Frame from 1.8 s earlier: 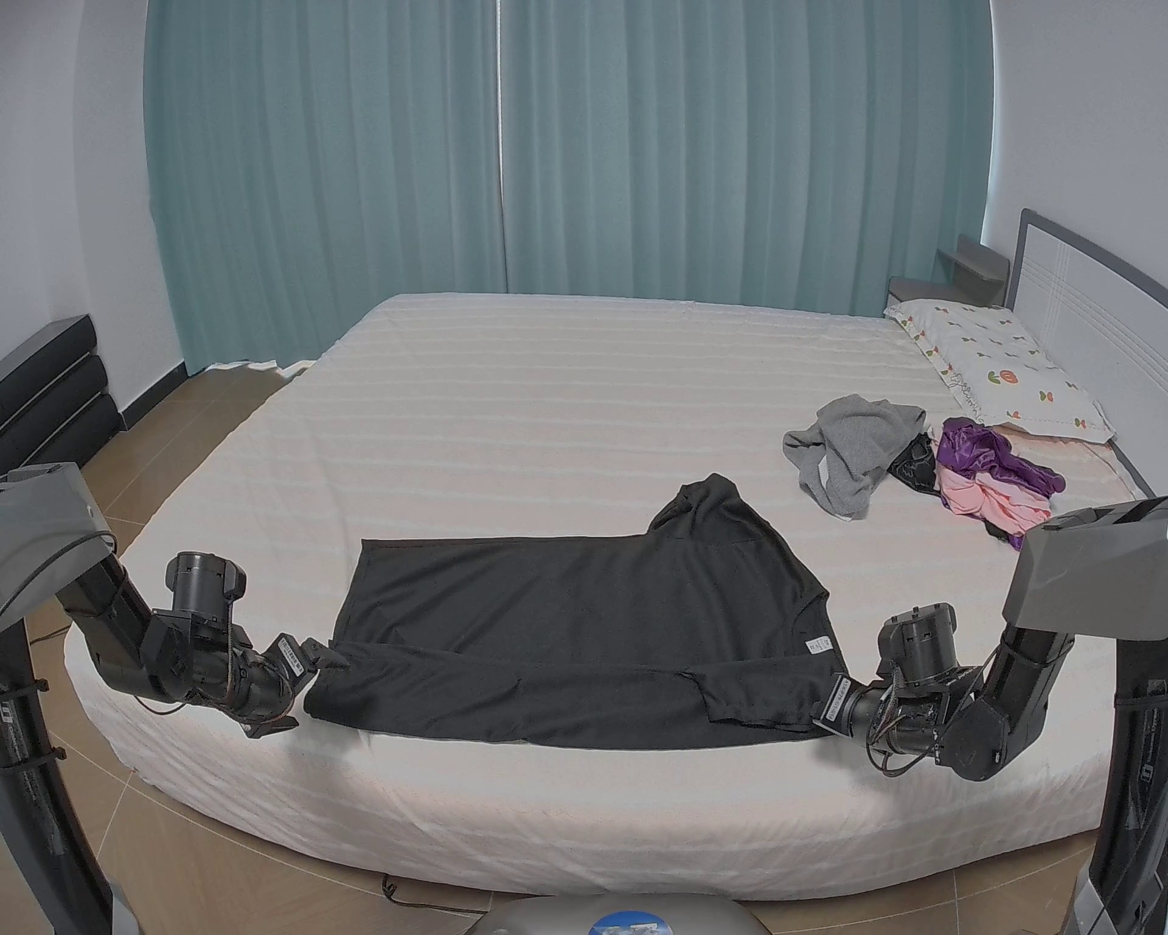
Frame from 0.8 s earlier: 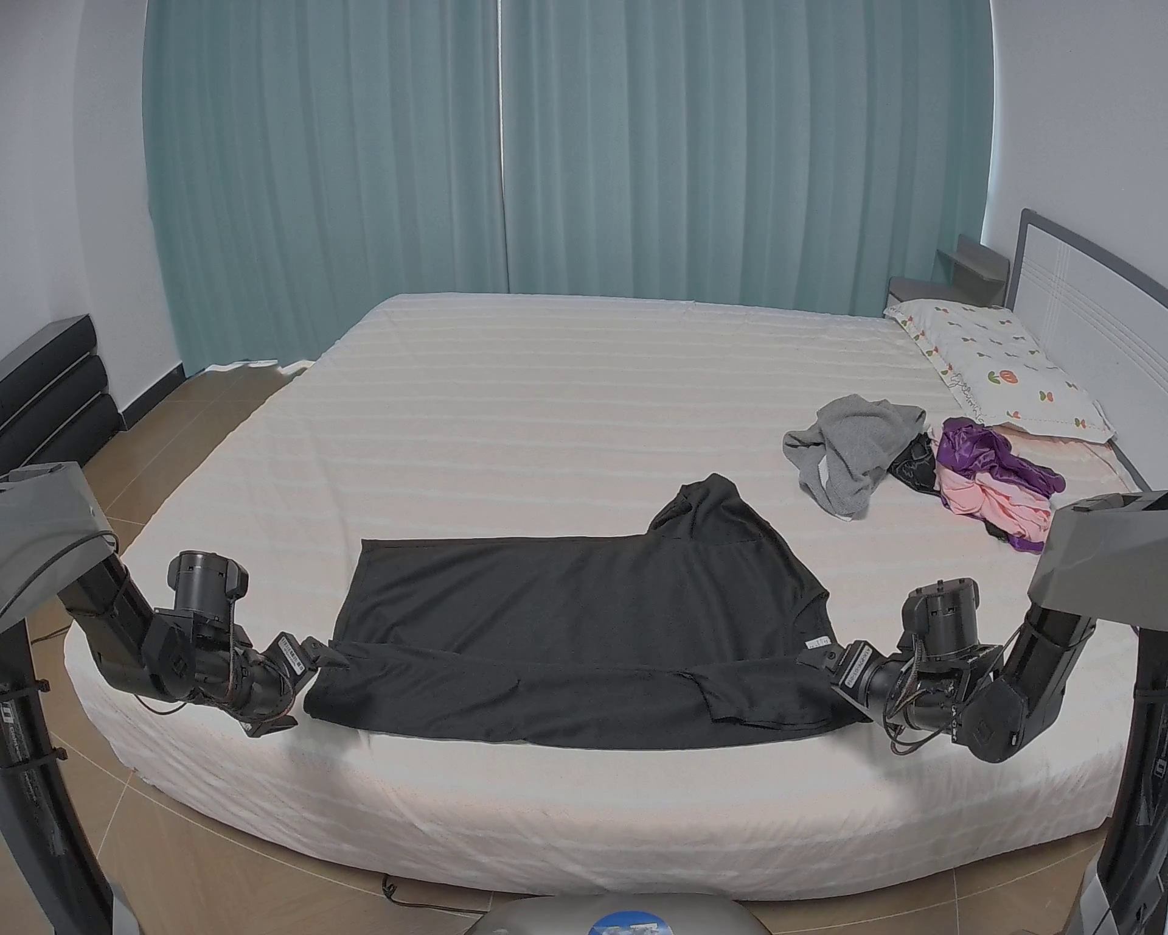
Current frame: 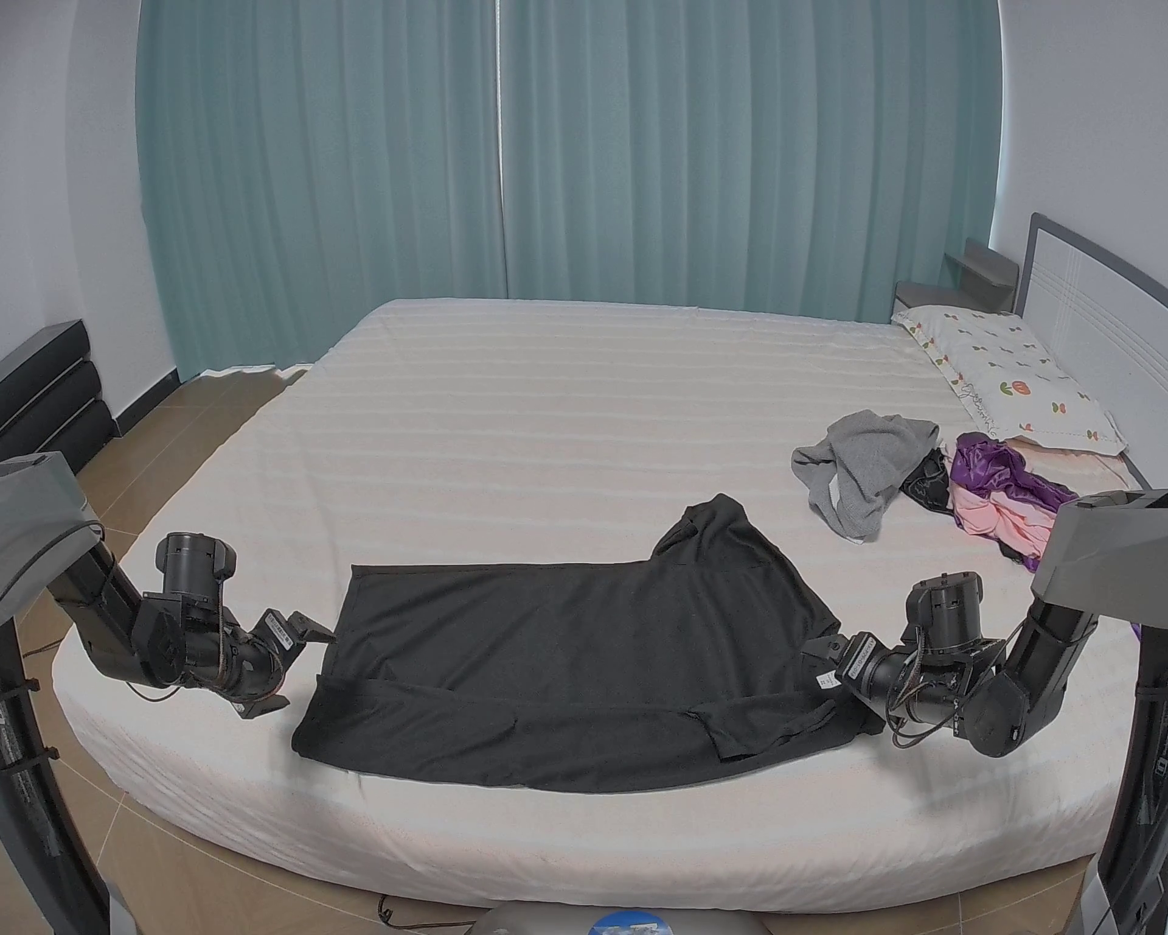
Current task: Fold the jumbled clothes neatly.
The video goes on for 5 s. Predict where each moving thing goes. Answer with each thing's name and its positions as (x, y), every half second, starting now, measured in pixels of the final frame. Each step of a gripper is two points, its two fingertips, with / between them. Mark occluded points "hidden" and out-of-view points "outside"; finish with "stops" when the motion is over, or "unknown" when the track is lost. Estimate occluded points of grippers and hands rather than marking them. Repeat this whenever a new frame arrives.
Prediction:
black T-shirt: (600, 668) (610, 668) (619, 670) stops
robot's left gripper: (287, 701)/(333, 641) (287, 697)/(332, 637) (293, 701)/(338, 641) (300, 686)/(347, 626) (341, 579)/(386, 522) (371, 552)/(417, 507) (368, 578)/(419, 542) (380, 572)/(403, 556) (378, 558)/(381, 555) (374, 559)/(377, 556) (373, 566)/(376, 563)
robot's right gripper: (808, 650)/(860, 694) (810, 646)/(862, 691) (808, 644)/(859, 689) (811, 638)/(861, 684) (809, 641)/(860, 686) (803, 652)/(855, 696) (802, 658)/(854, 702) (800, 659)/(853, 703) (796, 630)/(849, 675) (768, 544)/(825, 580) (767, 525)/(820, 556)

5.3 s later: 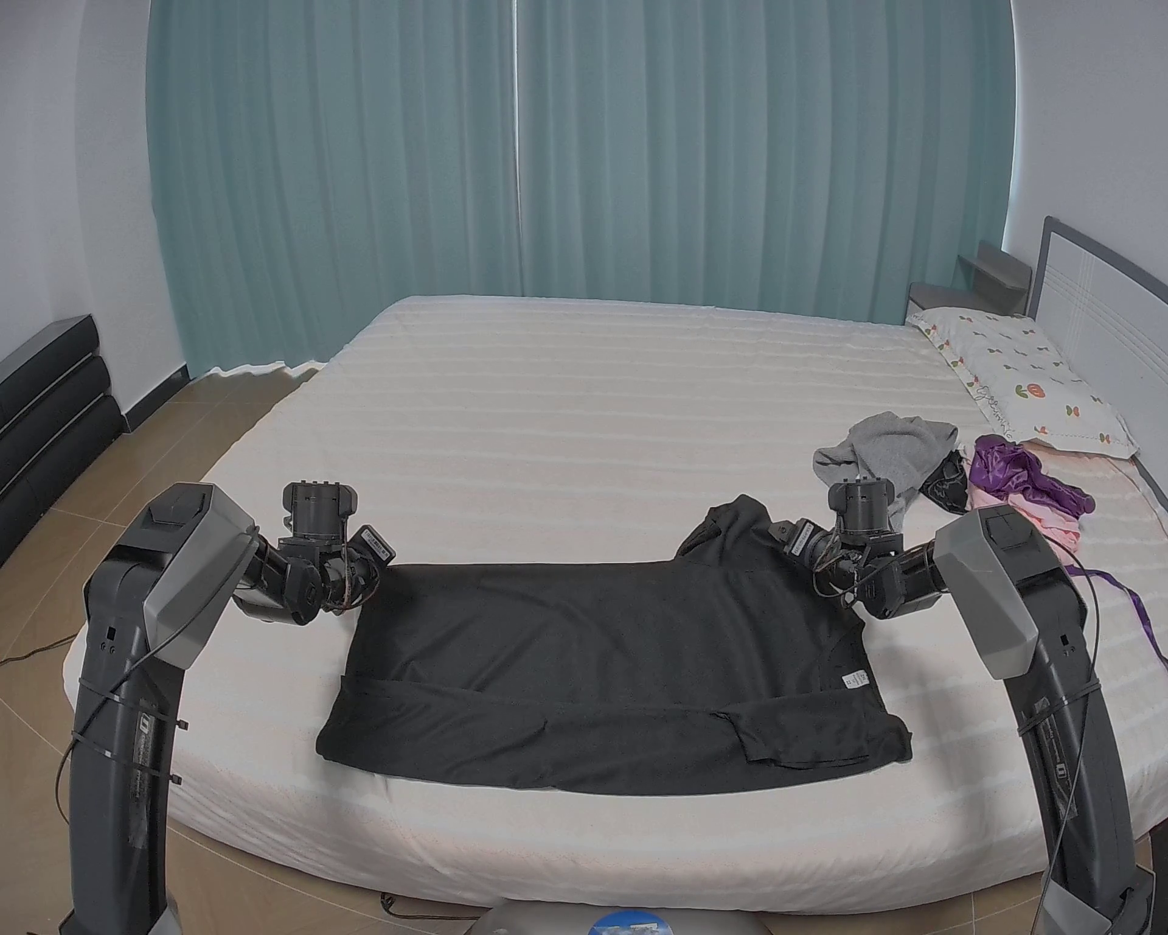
black T-shirt: (622, 668) (621, 666) (619, 663) (614, 658) (611, 652) (611, 656) (612, 669) (613, 670) (613, 664) (614, 681) (616, 699)
robot's left gripper: (373, 567)/(376, 563) (373, 564)/(376, 561) (364, 554)/(367, 551) (355, 541)/(358, 538) (345, 530)/(348, 527) (344, 538)/(348, 534) (345, 559)/(349, 556) (342, 586)/(346, 583) (350, 541)/(353, 537) (344, 585)/(348, 582) (336, 652)/(340, 649)
robot's right gripper: (776, 531)/(827, 562) (803, 547)/(807, 549) (819, 537)/(822, 539) (837, 518)/(840, 521) (843, 517)/(846, 519) (846, 526)/(849, 529) (847, 551)/(850, 553) (854, 565)/(857, 567) (856, 538)/(859, 541) (859, 569)/(862, 571) (864, 634)/(867, 636)

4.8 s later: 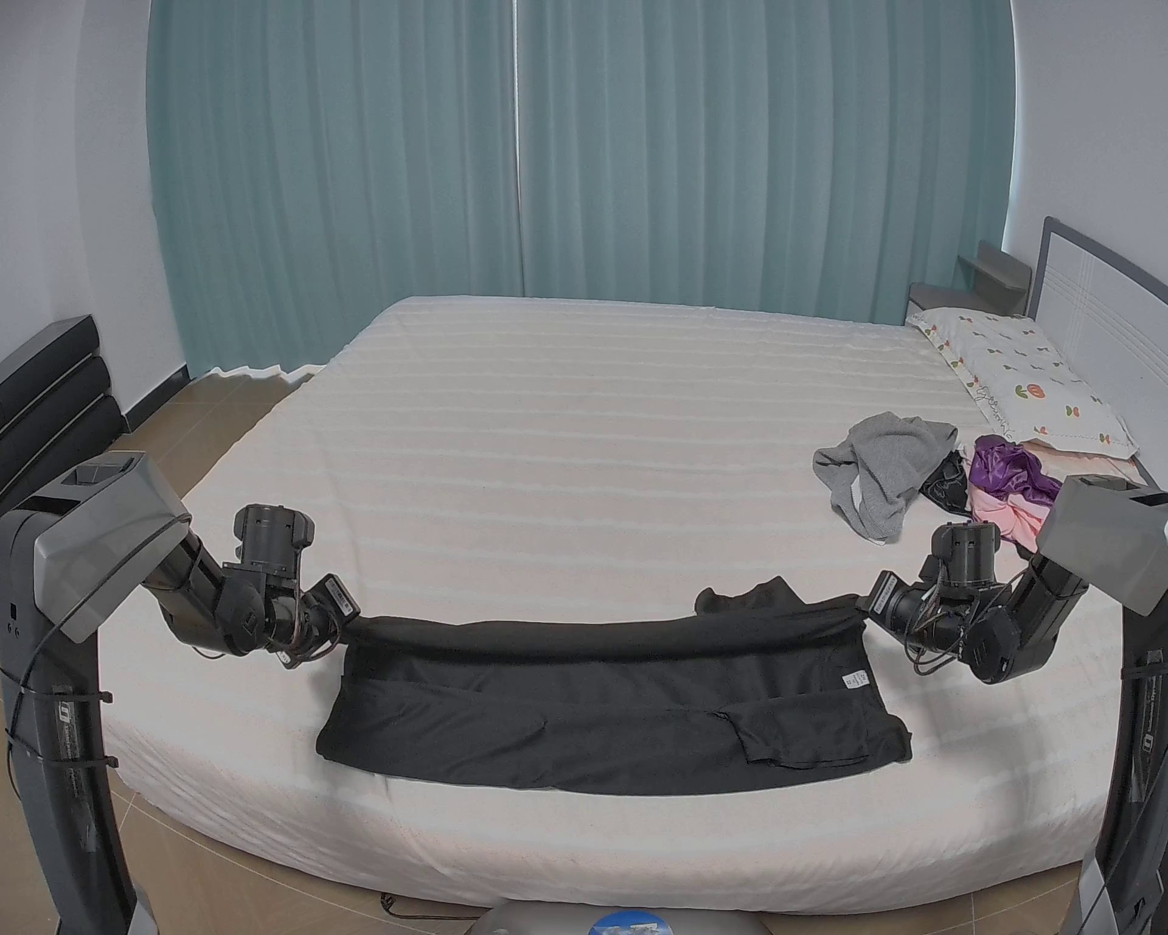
robot's left gripper: (338, 624)/(341, 621) (337, 673)/(342, 670) (308, 676)/(365, 631) (328, 625)/(378, 573) (353, 631)/(378, 610) (339, 622)/(342, 619) (340, 618)/(343, 615) (341, 619)/(344, 616) (341, 622)/(344, 619) (319, 644)/(365, 594) (312, 649)/(351, 590)
robot's right gripper: (862, 603)/(865, 605) (861, 657)/(867, 660) (845, 598)/(894, 635) (836, 575)/(877, 625) (835, 590)/(876, 639) (836, 597)/(877, 646) (839, 600)/(880, 647) (845, 617)/(858, 631) (857, 620)/(859, 623) (840, 580)/(880, 628) (802, 601)/(851, 637)

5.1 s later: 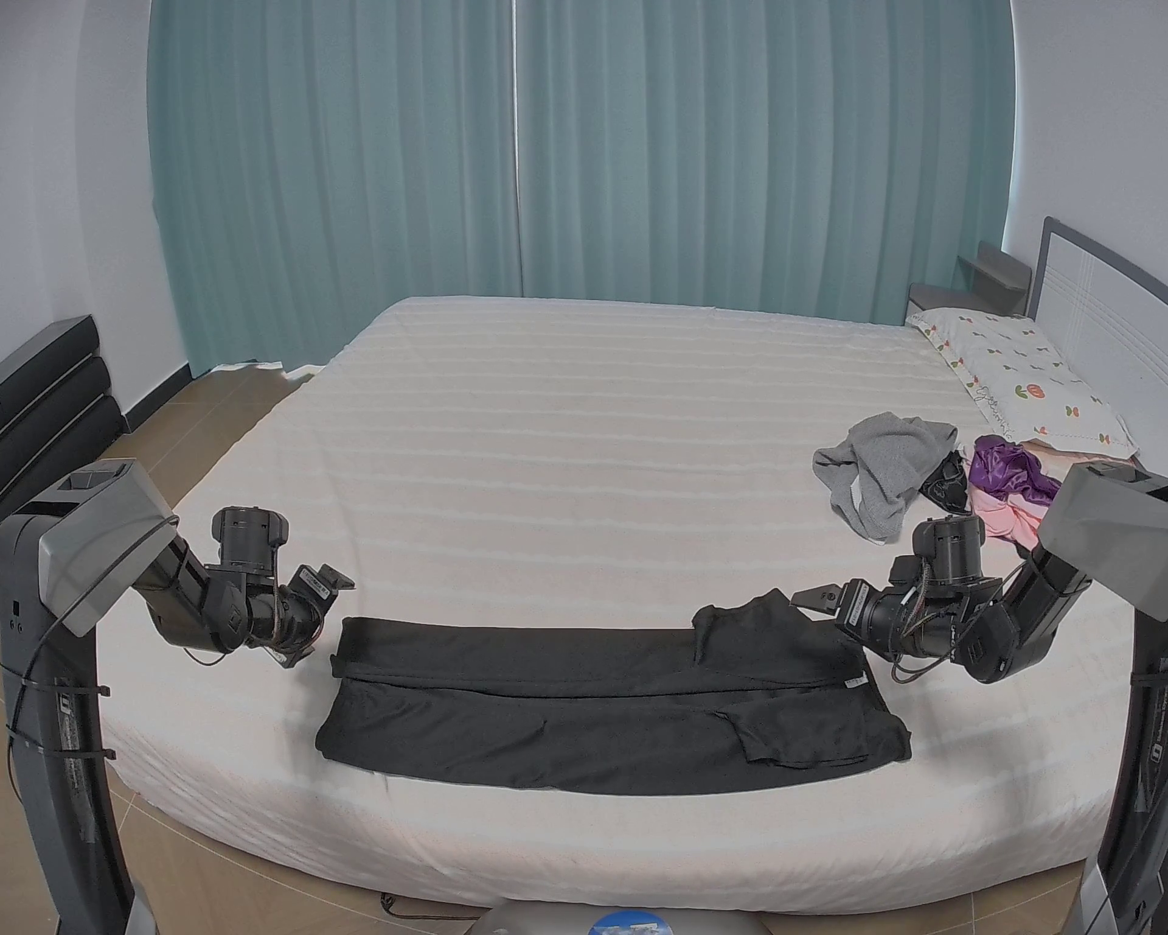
robot's left gripper: (311, 647)/(349, 588) (310, 644)/(349, 584) (310, 643)/(348, 583) (310, 642)/(348, 582) (310, 642)/(348, 583) (310, 642)/(348, 583) (303, 674)/(345, 614) (316, 680)/(366, 624) (345, 657)/(348, 654) (341, 642)/(344, 639) (342, 642)/(345, 639)
robot's right gripper: (796, 601)/(847, 635) (793, 610)/(844, 639) (812, 637)/(826, 644) (837, 646)/(840, 647) (849, 662)/(852, 662) (845, 681)/(864, 683) (834, 632)/(890, 657) (831, 629)/(885, 674) (838, 653)/(893, 697) (825, 656)/(883, 696) (838, 673)/(856, 685)

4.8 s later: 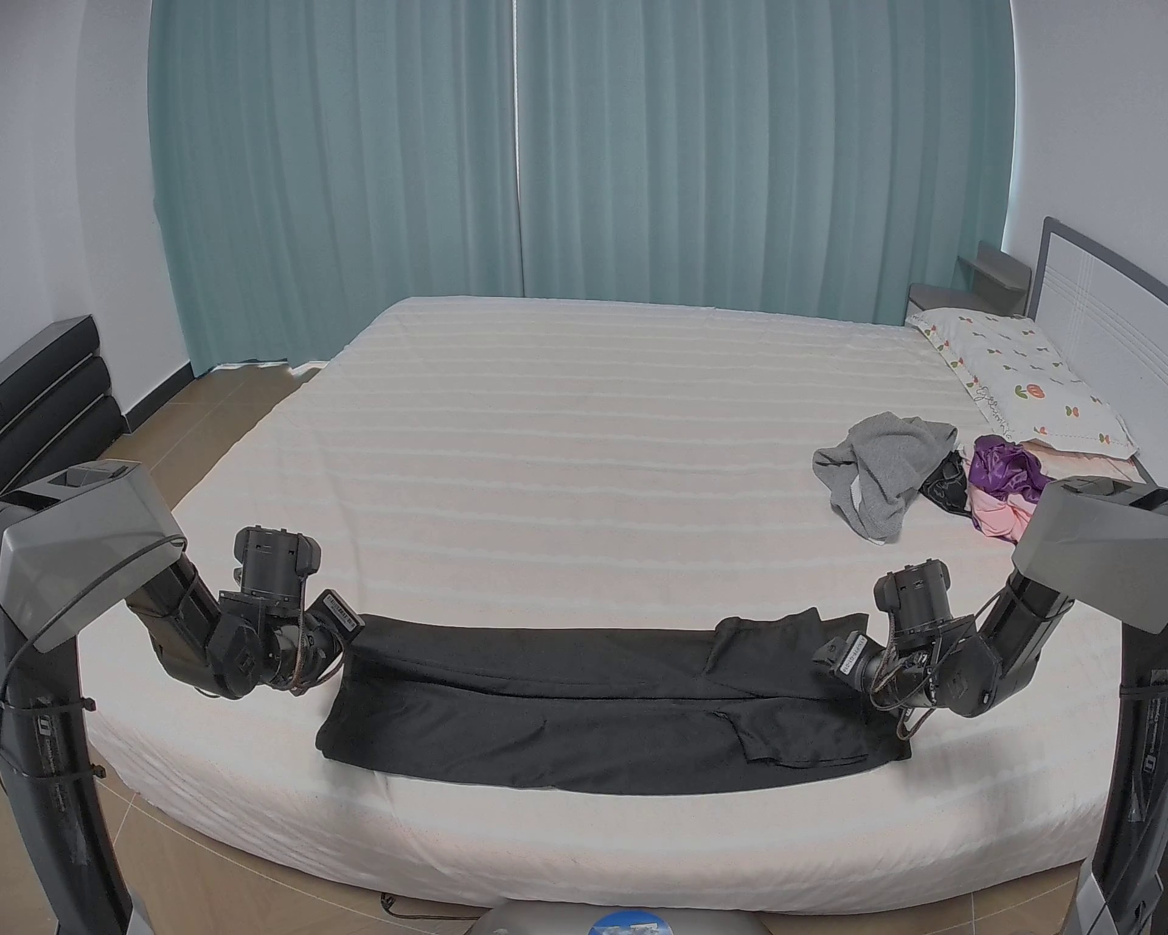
black T-shirt: (615, 703) (614, 690) (612, 676) (611, 674) (611, 687) (611, 700) stops
robot's left gripper: (342, 642)/(345, 639) (340, 641)/(343, 637) (323, 579)/(326, 576) (324, 552)/(327, 549) (325, 550)/(327, 547) (319, 631)/(322, 628) (319, 678)/(329, 671) (299, 654)/(352, 607) (339, 638)/(386, 602) (350, 625)/(353, 622) (350, 625)/(353, 622)
robot's right gripper: (820, 659)/(875, 697) (853, 666)/(856, 669) (849, 581)/(853, 585) (859, 539)/(862, 542) (861, 546)/(864, 549) (866, 626)/(870, 629) (856, 675)/(862, 679) (841, 591)/(895, 635) (843, 587)/(888, 636) (840, 597)/(884, 646) (832, 602)/(878, 647)

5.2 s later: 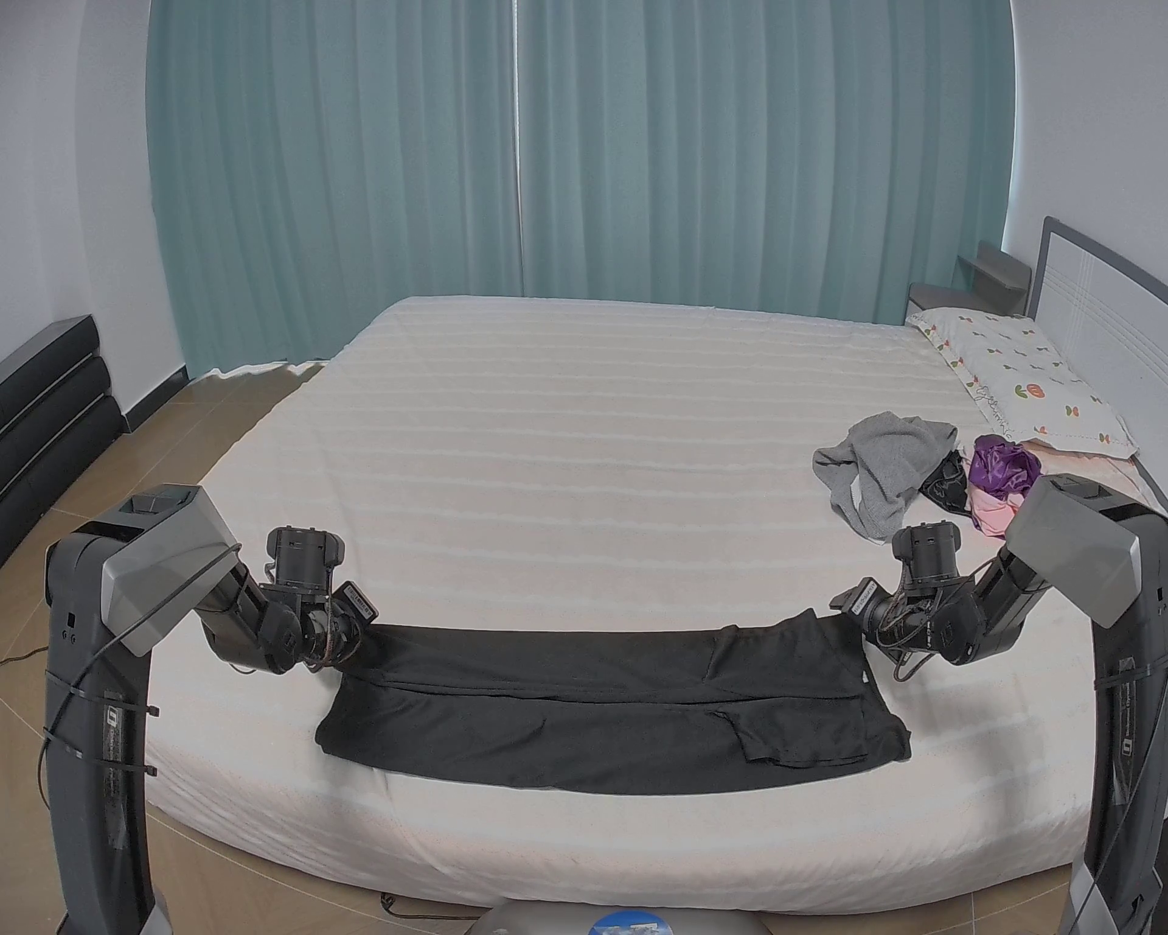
black T-shirt: (613, 707) (613, 706) (613, 705) (612, 692) stops
robot's left gripper: (350, 626)/(353, 623) (351, 627)/(354, 624) (319, 648)/(367, 595) (297, 684)/(340, 624) (316, 722)/(366, 666) (325, 718)/(356, 692) (323, 721)/(326, 719) (324, 722)/(327, 719) (326, 720)/(330, 718) (328, 720)/(331, 717) (314, 707)/(317, 704)
robot's right gripper: (835, 605)/(870, 638) (858, 610)/(861, 612) (841, 581)/(887, 630) (839, 590)/(882, 648) (839, 623)/(883, 680) (839, 637)/(886, 691) (842, 655)/(892, 703) (859, 675)/(914, 712) (855, 705)/(911, 737) (880, 712)/(885, 714) (893, 715)/(898, 717)

